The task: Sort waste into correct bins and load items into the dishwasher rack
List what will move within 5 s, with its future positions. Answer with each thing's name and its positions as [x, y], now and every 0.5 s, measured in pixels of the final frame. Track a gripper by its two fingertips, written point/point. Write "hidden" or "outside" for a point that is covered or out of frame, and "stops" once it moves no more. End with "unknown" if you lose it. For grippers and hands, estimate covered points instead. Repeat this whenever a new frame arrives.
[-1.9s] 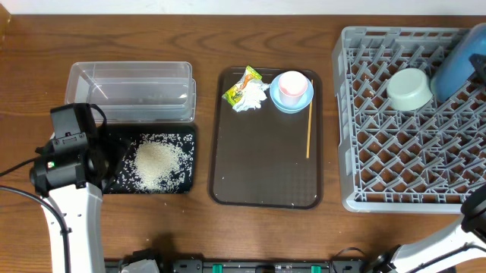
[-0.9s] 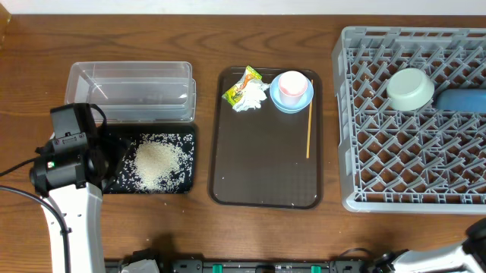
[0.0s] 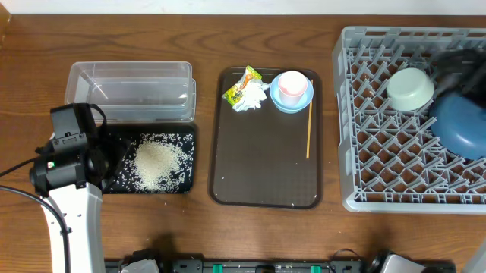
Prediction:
pink cup: [292, 87] hidden hidden hidden hidden hidden hidden [386, 17] [410, 21] [441, 30] [430, 43]
robot's right gripper: [426, 57]/[461, 74] [300, 76]/[335, 68] [267, 90]/[292, 83] [270, 92]/[288, 86] [275, 89]/[283, 86] [276, 91]/[283, 89] [280, 89]/[280, 89] [316, 32]/[316, 32] [465, 17]/[465, 17] [449, 28]/[449, 28] [442, 40]/[442, 40]

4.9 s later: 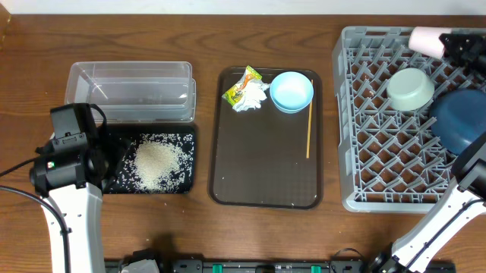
pink cup: [430, 42] [432, 50] [435, 58] [437, 67] stops
light blue bowl: [292, 93] [292, 93] [292, 93] [292, 93] [292, 93] [292, 93] [294, 95] [300, 91] [315, 87] [348, 105] [381, 123]
wooden chopstick: [310, 119] [310, 119] [310, 119] [310, 119] [310, 119] [310, 119] [311, 120] [313, 128] [314, 138] stops
robot's right gripper: [443, 36]/[443, 36] [448, 50]/[448, 50] [484, 72]/outside [484, 7]/outside [327, 42]/[361, 44] [270, 91]/[295, 85] [267, 108]/[283, 102] [280, 103]/[280, 103] [333, 62]/[333, 62] [398, 97]/[398, 97] [401, 119]/[401, 119]

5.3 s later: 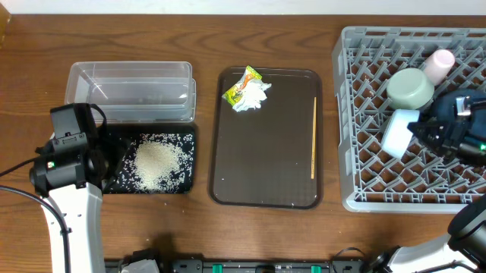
light blue bowl: [400, 133] [401, 132] [401, 130] [402, 129] [388, 120] [399, 131] [398, 138] [397, 146] [397, 146] [406, 149] [406, 151]
robot's right gripper: [408, 126]/[408, 126] [410, 119]/[410, 119] [405, 121]/[405, 121] [409, 122]/[409, 122] [393, 116]/[393, 116] [410, 130]/[413, 135] [439, 143]/[446, 151] [408, 131]/[408, 131] [403, 142]/[403, 142] [422, 153]/[422, 153] [424, 144]/[424, 144]

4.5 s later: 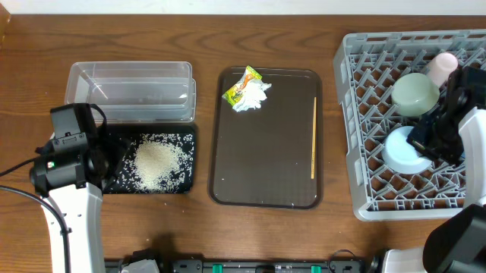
wooden chopstick: [314, 138] [314, 138] [314, 138] [314, 138] [314, 138] [313, 138] [312, 136] [318, 117] [359, 74] [359, 88] [361, 105]
robot's right gripper: [422, 153]/[422, 153] [424, 144]/[424, 144] [328, 115]/[356, 118] [298, 125]/[319, 125] [296, 135]/[315, 135] [298, 134]/[315, 134] [305, 136]/[312, 137] [313, 110]/[313, 110] [371, 71]/[371, 71] [365, 70]/[371, 70] [354, 81]/[361, 81]

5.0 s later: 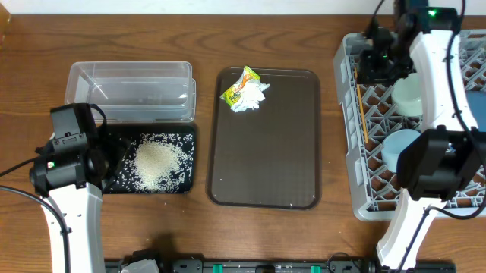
crumpled white napkin: [250, 96] [250, 96] [250, 96] [250, 96] [250, 96] [250, 96] [250, 96] [250, 96] [250, 95] [255, 88] [264, 77]
robot's left gripper: [95, 183]/[115, 146] [95, 183]/[115, 146] [95, 183]/[115, 146] [108, 183]/[126, 145] [186, 140]/[212, 118] [215, 87]/[254, 80] [243, 86]/[272, 93] [236, 81]/[263, 90] [234, 95]/[259, 102] [247, 98]/[252, 100] [261, 91]/[262, 91]
robot's right gripper: [354, 81]/[361, 81] [273, 86]/[308, 79] [349, 74]/[388, 81] [380, 75]/[415, 92] stops

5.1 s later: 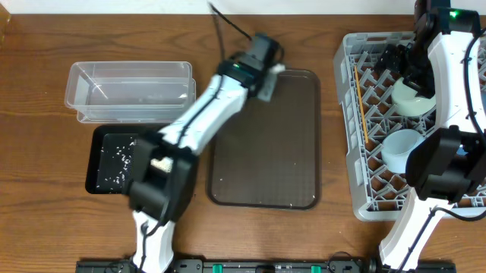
crumpled white napkin: [266, 74] hidden hidden [149, 95] [154, 102] stops
robot's left gripper: [257, 79]/[258, 79] [171, 54]/[171, 53] [148, 67]/[148, 66] [136, 89]/[140, 70] [154, 55]/[170, 36] [237, 52]/[264, 60] [234, 74]/[256, 86] [237, 80]/[256, 91] [246, 86]/[247, 87] [247, 58]/[248, 58] [150, 44]/[150, 44]

